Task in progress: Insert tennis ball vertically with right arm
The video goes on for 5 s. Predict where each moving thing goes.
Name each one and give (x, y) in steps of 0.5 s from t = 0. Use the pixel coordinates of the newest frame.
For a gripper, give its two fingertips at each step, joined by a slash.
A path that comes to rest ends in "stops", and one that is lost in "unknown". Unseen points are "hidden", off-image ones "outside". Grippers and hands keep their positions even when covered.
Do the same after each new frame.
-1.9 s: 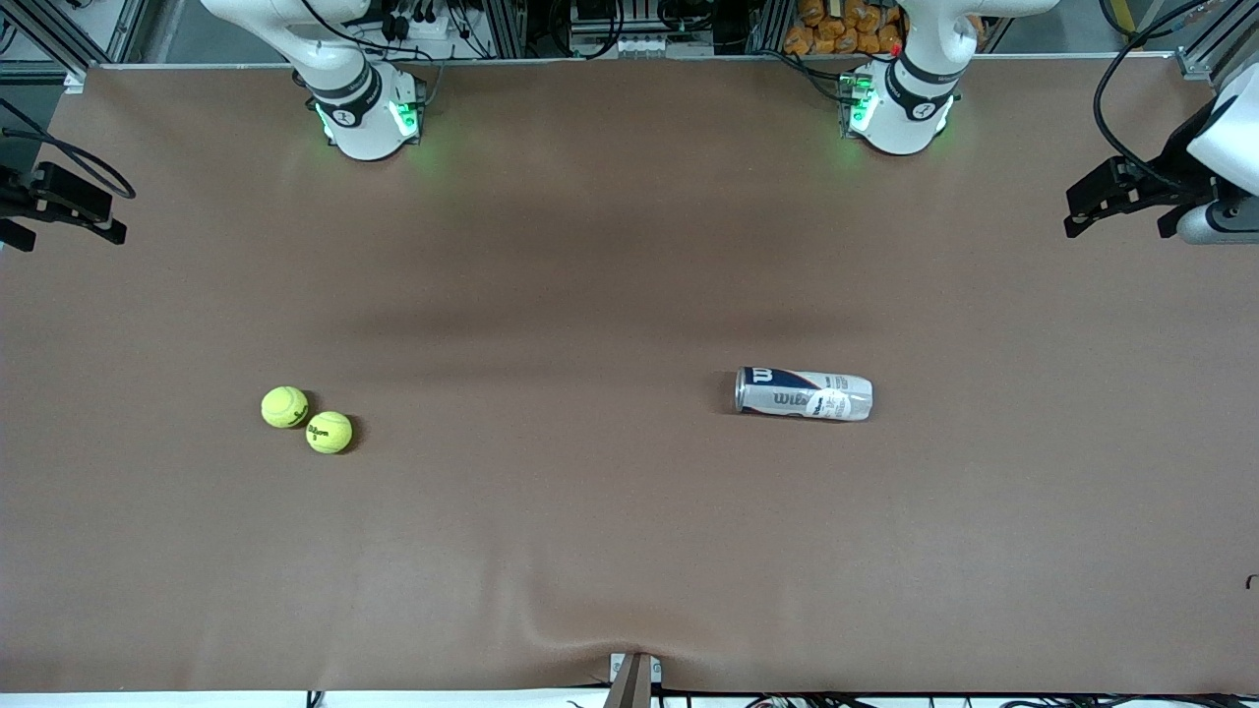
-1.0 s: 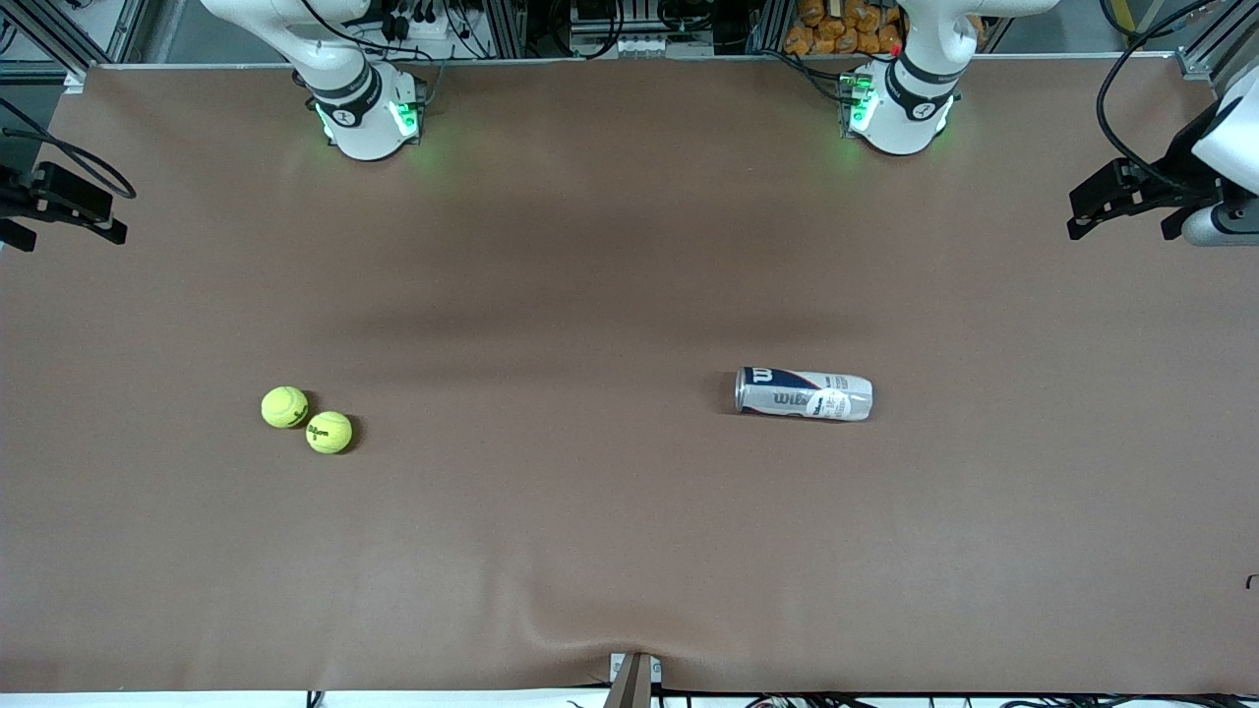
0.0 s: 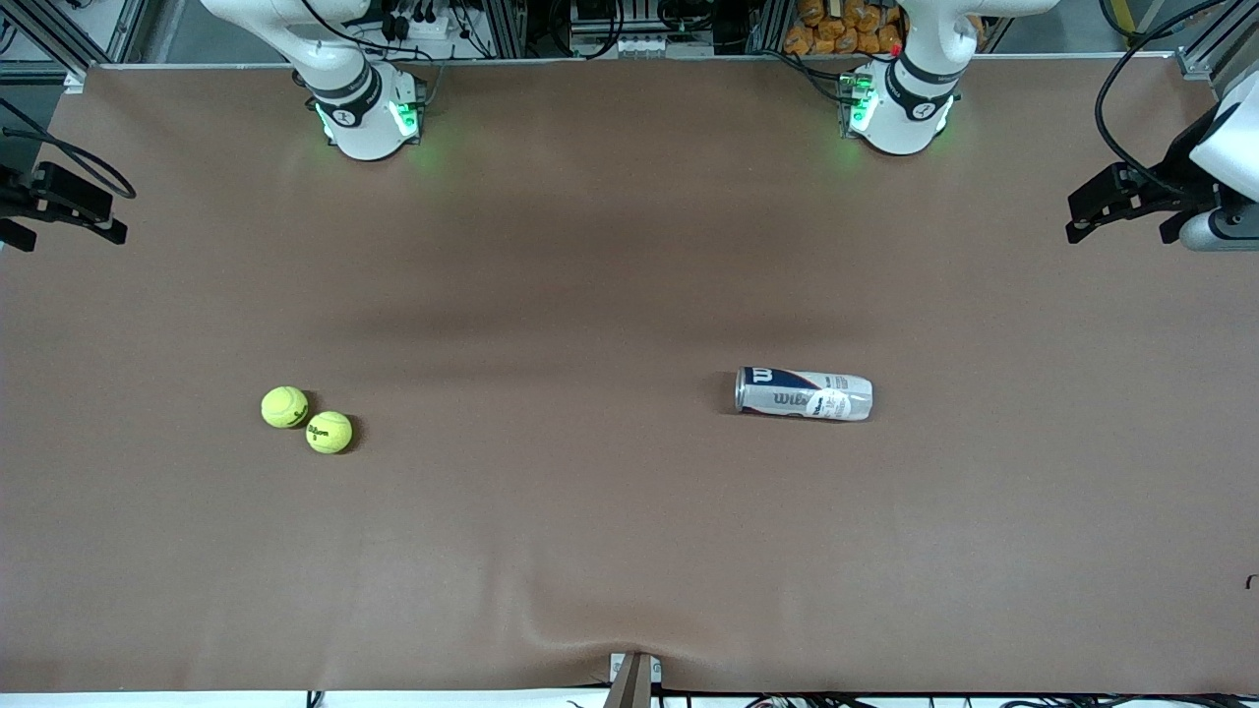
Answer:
robot's left gripper: (1070, 239)/(1157, 237) (1064, 245)/(1150, 244) (1048, 257)/(1133, 257) (1024, 265)/(1107, 274) (984, 283)/(1063, 305) (943, 298)/(1010, 331) (916, 319)/(970, 364) (856, 347)/(890, 399) (836, 348)/(856, 403) (835, 357)/(844, 412) (833, 361)/(834, 414)

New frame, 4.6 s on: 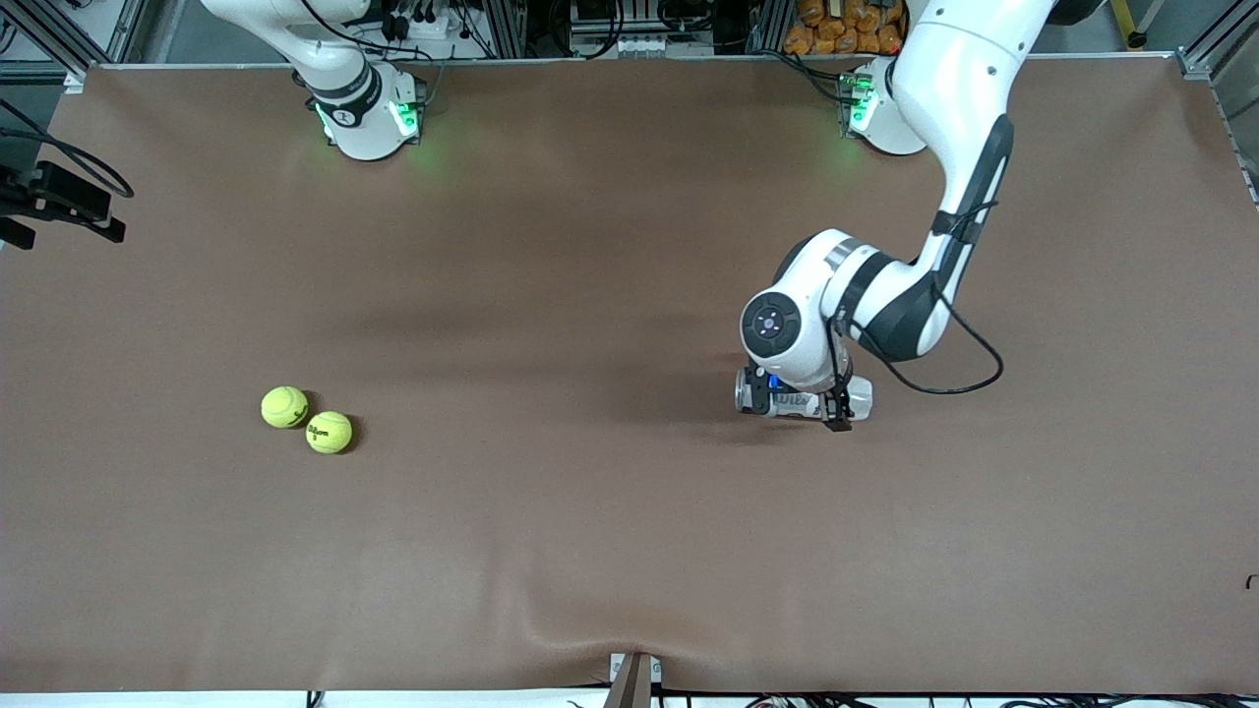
tennis ball can: (803, 393) (803, 393) (803, 393) (803, 393) (803, 393) (803, 393) (803, 393) (803, 393) (803, 393) (788, 396) (746, 406)
robot's left gripper: (841, 359)/(848, 413) (833, 364)/(834, 417) (840, 367)/(839, 419) (843, 372)/(840, 423) (845, 370)/(842, 420) (846, 371)/(842, 421) (845, 373)/(842, 421) (845, 375)/(842, 420) (844, 376)/(841, 419) (835, 379)/(836, 420) (788, 384)/(795, 425)

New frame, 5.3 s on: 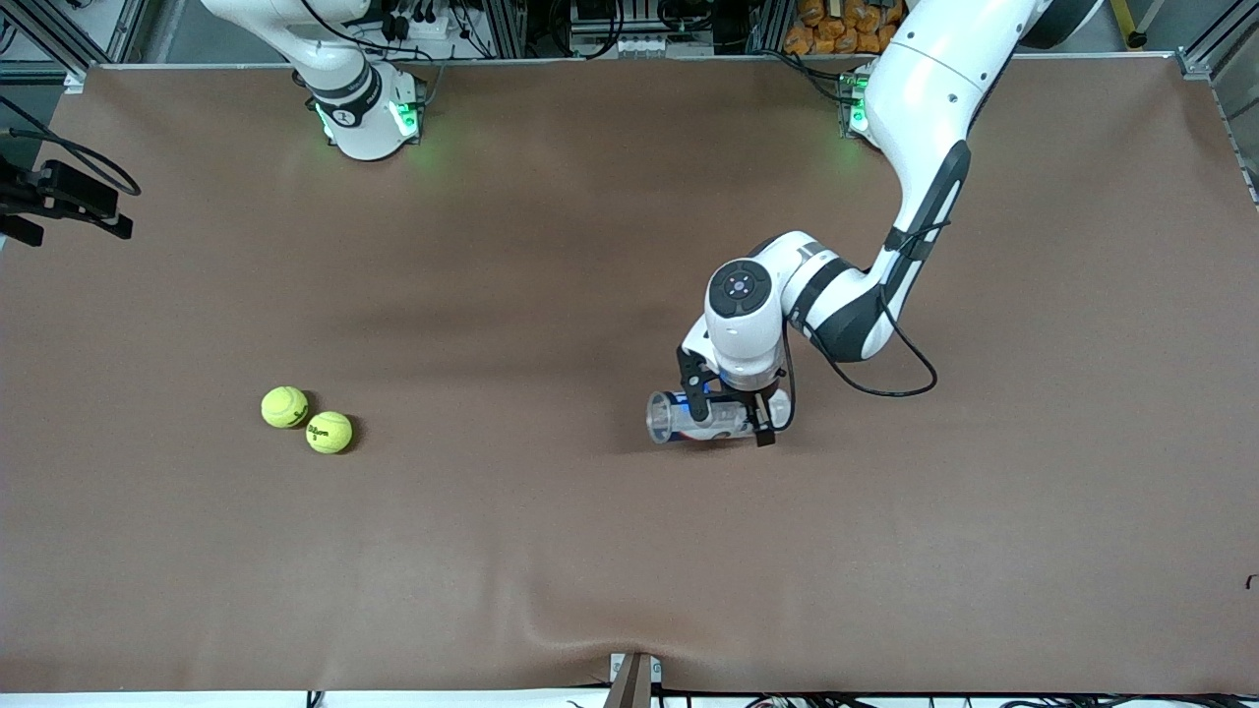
tennis ball can: (718, 413) (656, 433) (623, 436) (603, 415) (603, 407) (600, 403) stops
yellow tennis ball: (328, 433) (328, 433) (328, 433) (328, 433) (328, 433) (328, 433) (328, 433) (328, 433) (328, 433) (339, 430) (409, 403)
robot's left gripper: (753, 394)/(764, 435) (689, 420)/(710, 460) (634, 430)/(661, 466) (597, 418)/(626, 455) (590, 412)/(618, 449) (591, 409)/(618, 445) (584, 400)/(611, 434) stops
robot's right gripper: (44, 238)/(127, 231) (51, 254)/(130, 249) (86, 290)/(160, 286) (205, 349)/(270, 343) (276, 407)/(336, 389) (288, 438)/(343, 415) (289, 445)/(341, 422) (294, 443)/(345, 421) (308, 441)/(344, 426) (327, 440)/(363, 427) (373, 400)/(414, 407)

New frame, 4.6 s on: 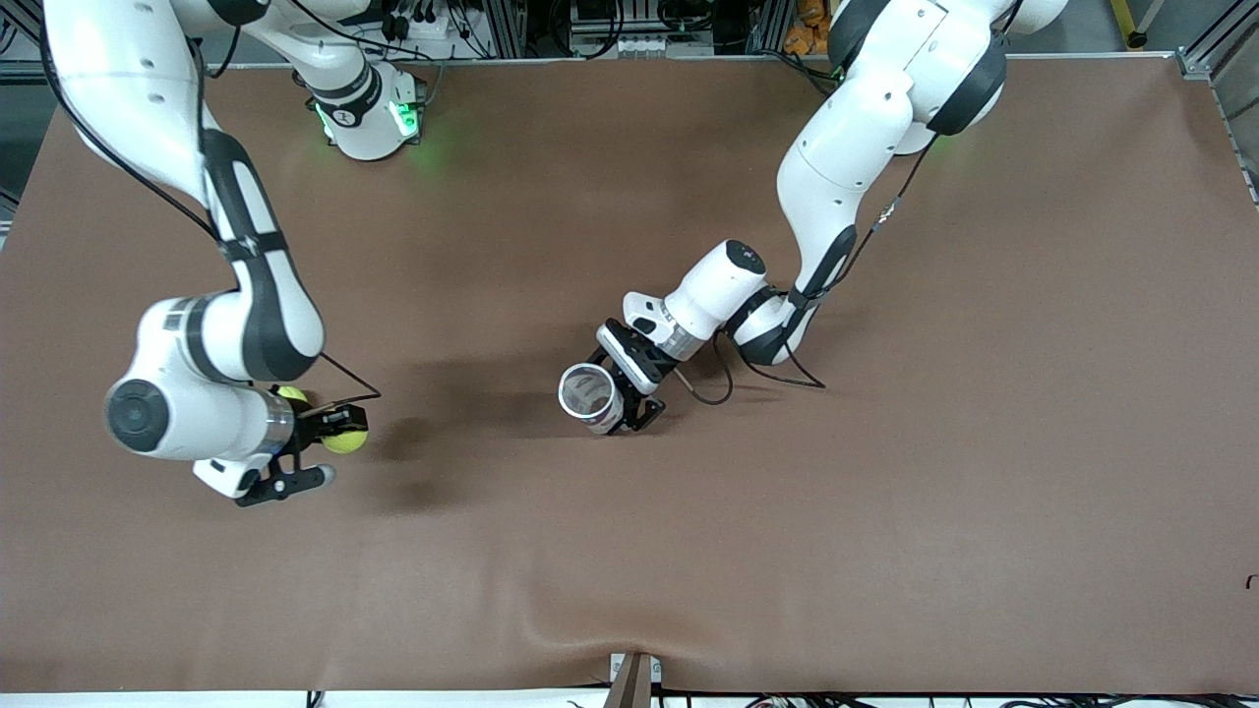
yellow tennis ball: (342, 429) (437, 395) (518, 388) (580, 386) (583, 389) (588, 395) stops
robot's right gripper: (324, 434)/(361, 424) (417, 389)/(457, 402) (508, 365)/(543, 391) (566, 370)/(598, 398) (566, 378)/(597, 406) (560, 365)/(604, 404) (486, 373)/(536, 410) (313, 404)/(373, 422) (227, 410)/(283, 416) (239, 401)/(291, 403) (249, 406)/(300, 408)

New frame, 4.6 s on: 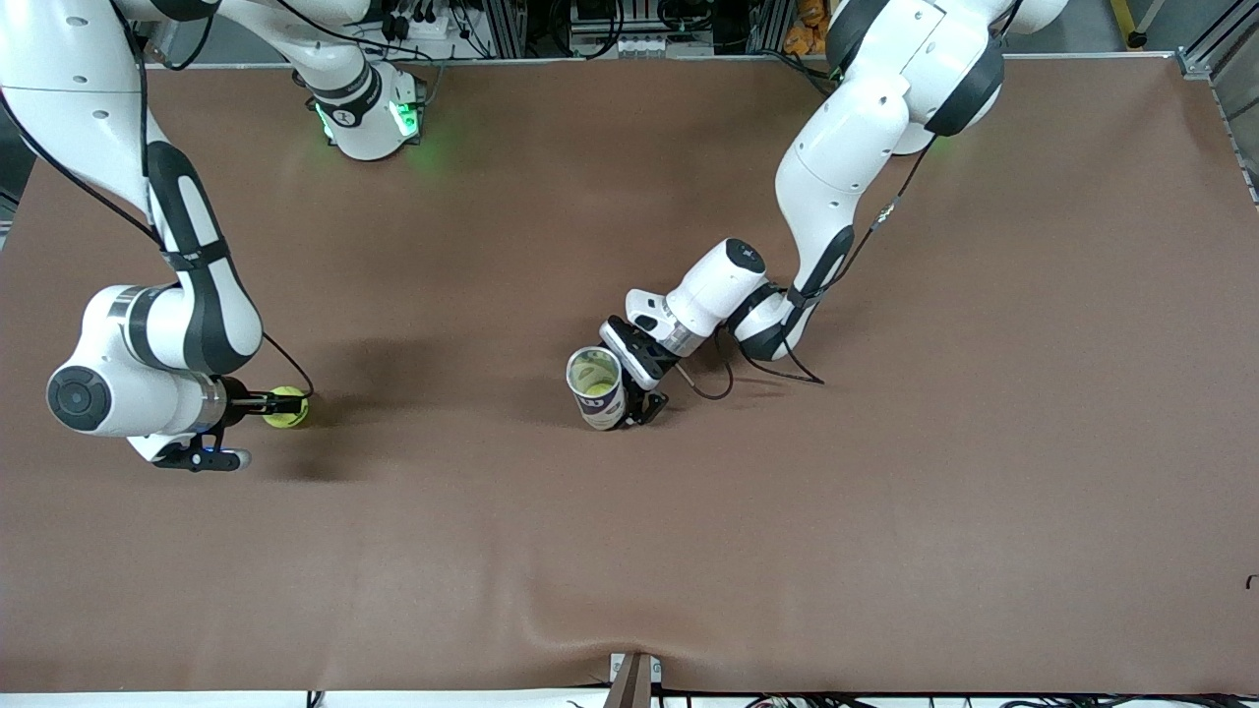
yellow tennis ball: (283, 407) (297, 407) (310, 407) (355, 397) (465, 364) (536, 352) (573, 353) (586, 361) (589, 368) (590, 373) (592, 378)
robot's right gripper: (241, 401)/(293, 404) (253, 406)/(301, 407) (266, 409)/(299, 408) (326, 394)/(361, 403) (454, 346)/(490, 366) (529, 328)/(562, 352) (554, 343)/(585, 367) (568, 341)/(599, 364) (567, 356)/(601, 383) (555, 348)/(602, 384) (465, 367)/(514, 405)

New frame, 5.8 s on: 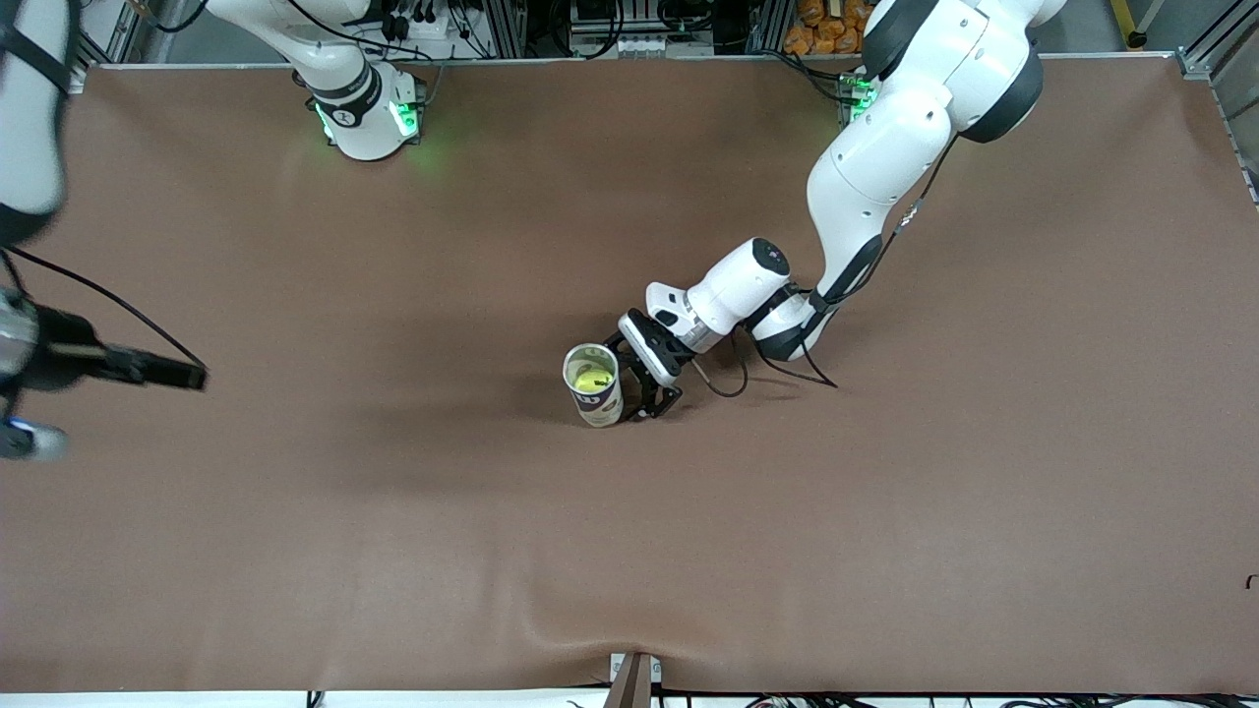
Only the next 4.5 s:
robot's left gripper: (598, 376)/(627, 417) (612, 368)/(642, 410) (642, 377)/(677, 417) (679, 383)/(723, 418) (726, 386)/(781, 416) (803, 377)/(872, 400) (978, 353)/(1061, 359) (992, 335)/(1078, 340) (1028, 326)/(1119, 326) (1077, 275)/(1172, 268)
robot's right gripper: (139, 373)/(207, 384) (26, 236)/(116, 243) (24, 197)/(114, 207) (26, 209)/(118, 212) (24, 215)/(115, 217) (30, 220)/(119, 220) (25, 239)/(113, 241) stops

